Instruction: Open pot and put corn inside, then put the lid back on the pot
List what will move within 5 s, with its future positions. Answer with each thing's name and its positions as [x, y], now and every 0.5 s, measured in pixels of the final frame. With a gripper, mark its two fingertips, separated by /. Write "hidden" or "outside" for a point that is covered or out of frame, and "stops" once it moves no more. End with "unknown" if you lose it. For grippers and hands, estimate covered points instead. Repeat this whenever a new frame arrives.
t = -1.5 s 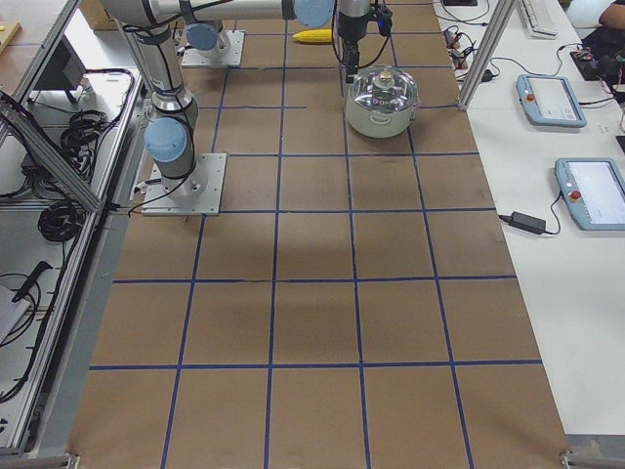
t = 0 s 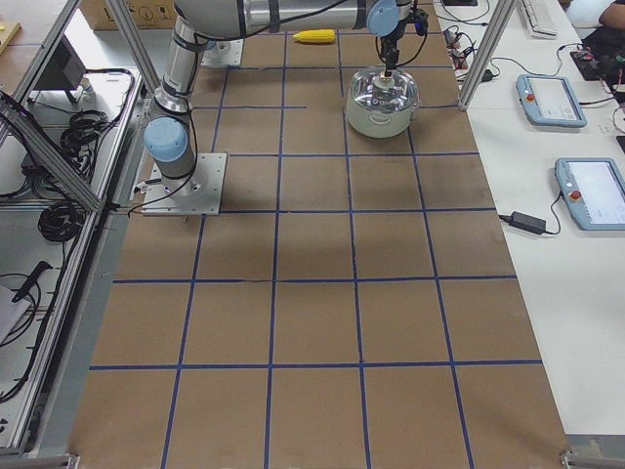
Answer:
glass pot lid: [384, 88] [384, 88] [384, 88] [384, 87] [380, 87] [366, 89] [351, 92] [341, 95] [344, 98] stops
robot's left gripper: outside outside outside outside outside outside outside/[324, 3] [324, 12]/[322, 23] [323, 22]/[321, 32] [322, 30]/[322, 39] [323, 34]/[323, 38]
robot's right gripper: [383, 59]/[387, 76] [385, 63]/[390, 79] [382, 68]/[387, 84] [384, 73]/[387, 83] [383, 69]/[386, 78] [373, 56]/[376, 66] [349, 68]/[351, 79] [345, 78]/[346, 89] [347, 81]/[349, 92] stops

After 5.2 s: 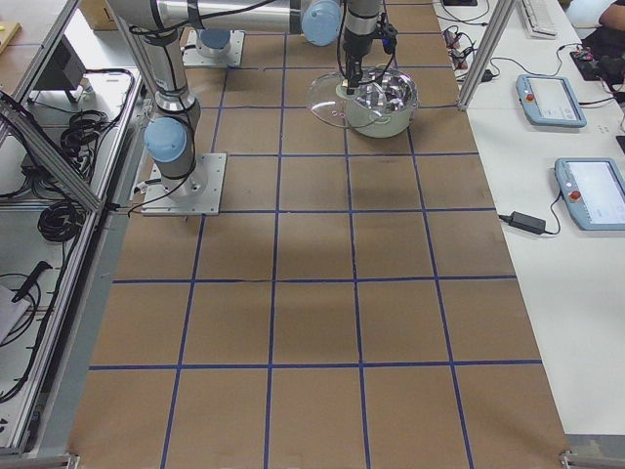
glass pot lid: [346, 100] [348, 106] [349, 111] [350, 116] [351, 120] [353, 114] [354, 105] [363, 96] [374, 87] [383, 80] [383, 82]
yellow corn cob: hidden [329, 19] [342, 30] [363, 49] [383, 67] [387, 84] [383, 101] stops
robot's left gripper: [327, 30]/[327, 35] [345, 19]/[345, 24] [369, 23]/[369, 28] [395, 40]/[397, 45] [399, 64]/[400, 68] [394, 65]/[396, 78] [393, 30]/[395, 43] outside/[366, 1] outside stops
robot's right gripper: [348, 83]/[350, 94] [351, 89]/[352, 101] [352, 94]/[353, 106] [354, 100]/[354, 112] [354, 102]/[355, 114] [354, 105]/[354, 117] [355, 91]/[357, 103] [372, 66]/[375, 76] [383, 60]/[389, 70] [383, 67]/[388, 76] [384, 69]/[389, 79]

